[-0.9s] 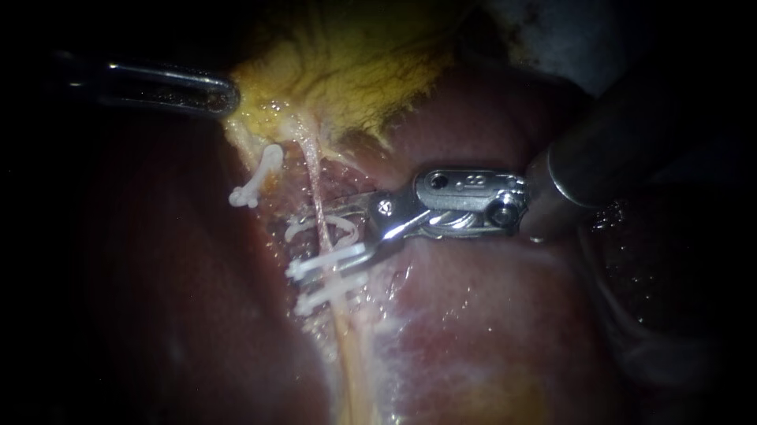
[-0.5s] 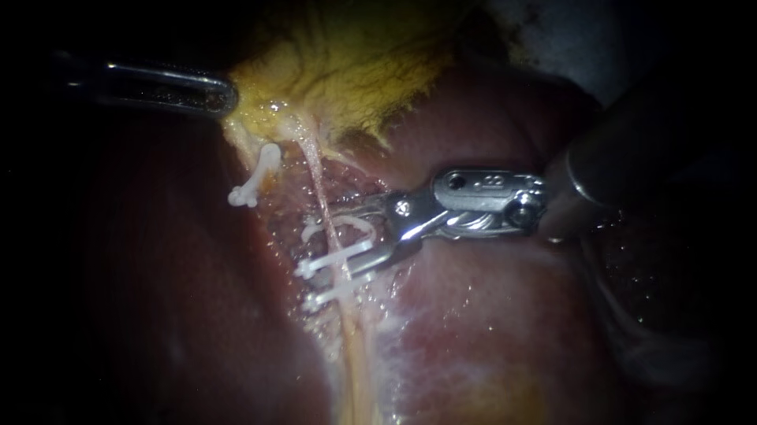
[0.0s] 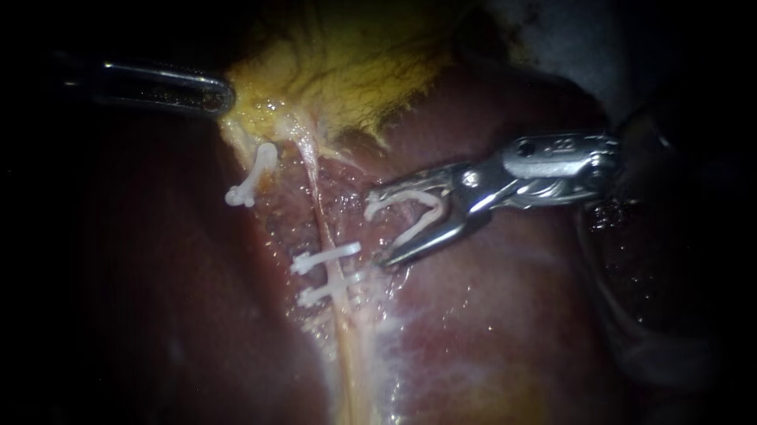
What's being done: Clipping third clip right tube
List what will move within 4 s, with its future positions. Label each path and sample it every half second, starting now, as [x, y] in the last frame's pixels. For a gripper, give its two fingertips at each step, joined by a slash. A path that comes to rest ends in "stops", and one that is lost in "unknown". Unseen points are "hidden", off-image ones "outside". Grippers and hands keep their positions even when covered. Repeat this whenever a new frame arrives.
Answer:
white surgical clip: [405, 217] [402, 184] [388, 181] [364, 208] [349, 213] [324, 218] [309, 215] [305, 209] [302, 203]
right gripper: [368, 195]/[378, 264] [364, 165]/[373, 226] [351, 165]/[356, 219] [330, 195]/[330, 244] [314, 200]/[316, 247] [284, 200]/[292, 251] [266, 200]/[275, 245] [261, 202]/[267, 232] [257, 203]/[260, 222]

